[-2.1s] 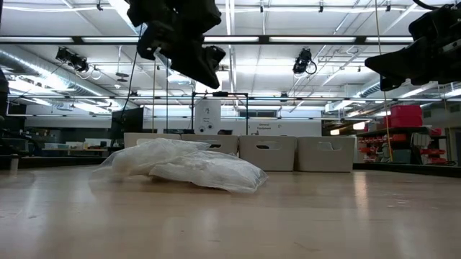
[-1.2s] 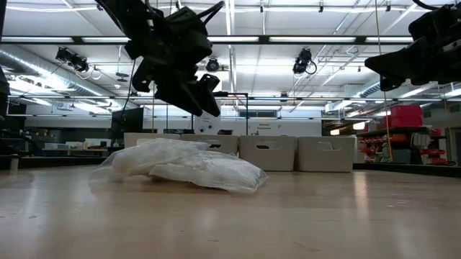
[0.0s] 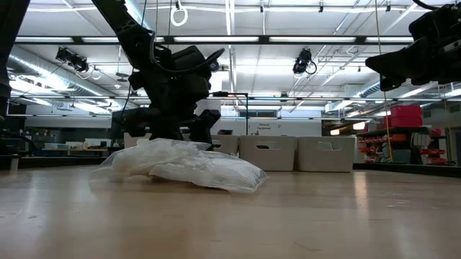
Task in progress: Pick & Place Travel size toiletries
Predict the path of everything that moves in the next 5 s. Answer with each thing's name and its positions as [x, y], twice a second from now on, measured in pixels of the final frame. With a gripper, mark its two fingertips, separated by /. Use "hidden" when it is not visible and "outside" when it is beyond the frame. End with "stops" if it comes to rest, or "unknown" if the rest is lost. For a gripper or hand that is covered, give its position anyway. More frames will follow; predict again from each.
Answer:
black razor: hidden hidden hidden hidden hidden hidden hidden hidden [217, 158] [220, 129] [222, 105]
robot's left gripper: [213, 156]/[193, 161] [214, 155]/[194, 160] [215, 162]/[194, 167] [213, 168]/[194, 172] [206, 170]/[196, 172] [200, 173]/[194, 174] [199, 173]/[194, 174] [193, 172]/[189, 172] [197, 159]/[193, 160] [199, 140]/[196, 140] [203, 108]/[200, 109]

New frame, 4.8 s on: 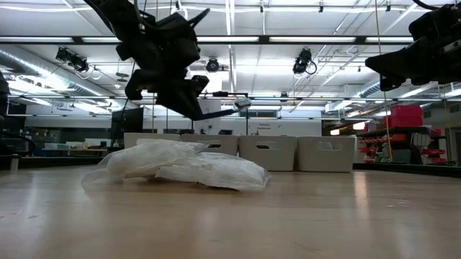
black razor: [222, 112] [223, 94] [215, 73] [204, 86] [185, 103] [176, 107] [166, 131] [164, 132] hidden hidden hidden
robot's left gripper: [202, 116]/[199, 117] [204, 99]/[203, 99] [197, 79]/[196, 79] [187, 89]/[187, 89] [168, 103]/[169, 103] [161, 106]/[163, 106] [151, 129]/[153, 129] [149, 130]/[151, 130] [148, 131]/[151, 130] stops

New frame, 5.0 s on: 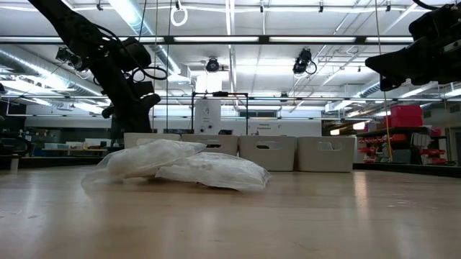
robot's left gripper: [146, 133]/[152, 133] [145, 133]/[152, 133] [157, 122]/[160, 122] [166, 117]/[167, 117] [175, 114]/[175, 114] [180, 111]/[180, 110] [180, 98]/[180, 98] [171, 97]/[170, 96] [152, 119]/[151, 117] [140, 129]/[129, 122] [147, 133]/[130, 119]

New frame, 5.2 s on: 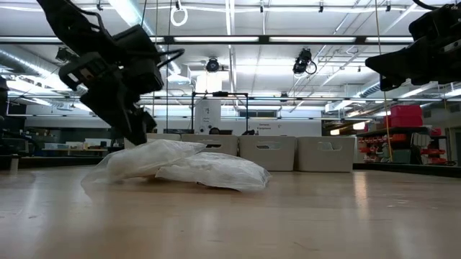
clear plastic bag with white contents: [144, 160] [144, 160] [144, 160] [144, 161] [142, 162] [143, 162] [144, 163] [148, 154] [155, 137] [161, 124] [164, 115]
robot's left gripper: [147, 147]/[131, 133] [143, 170]/[128, 155] [139, 173]/[126, 160] [136, 170]/[130, 164] [133, 168]/[132, 167] [133, 167]/[132, 167] [137, 151]/[137, 150] [139, 137]/[139, 136] [147, 114]/[147, 113] [155, 100]/[155, 100] [160, 91]/[160, 91]

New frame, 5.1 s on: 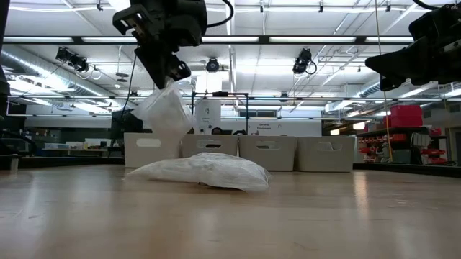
clear plastic bag with white contents: [165, 113] [180, 106] [188, 103] [193, 101] [192, 100] [197, 103] [208, 111] [210, 118] [205, 127] [201, 130] [198, 133]
robot's left gripper: [163, 88]/[163, 88] [174, 83]/[174, 83] [181, 79]/[181, 79] [185, 83]/[185, 83] [186, 81]/[186, 81] [189, 87]/[189, 87] [207, 93]/[207, 93] [208, 96]/[208, 96] [201, 111]/[201, 111] [195, 115]/[195, 115] [194, 116]/[194, 115]

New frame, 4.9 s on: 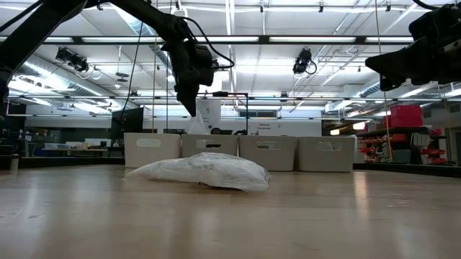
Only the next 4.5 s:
robot's left gripper: [194, 115]/[194, 115] [194, 116]/[196, 113] [196, 116]/[197, 113] [204, 112]/[204, 110] [210, 92]/[211, 90] [216, 78]/[217, 77] [245, 58]/[246, 56] [252, 56]/[251, 53] [224, 106]/[222, 103] [210, 130]/[207, 128]

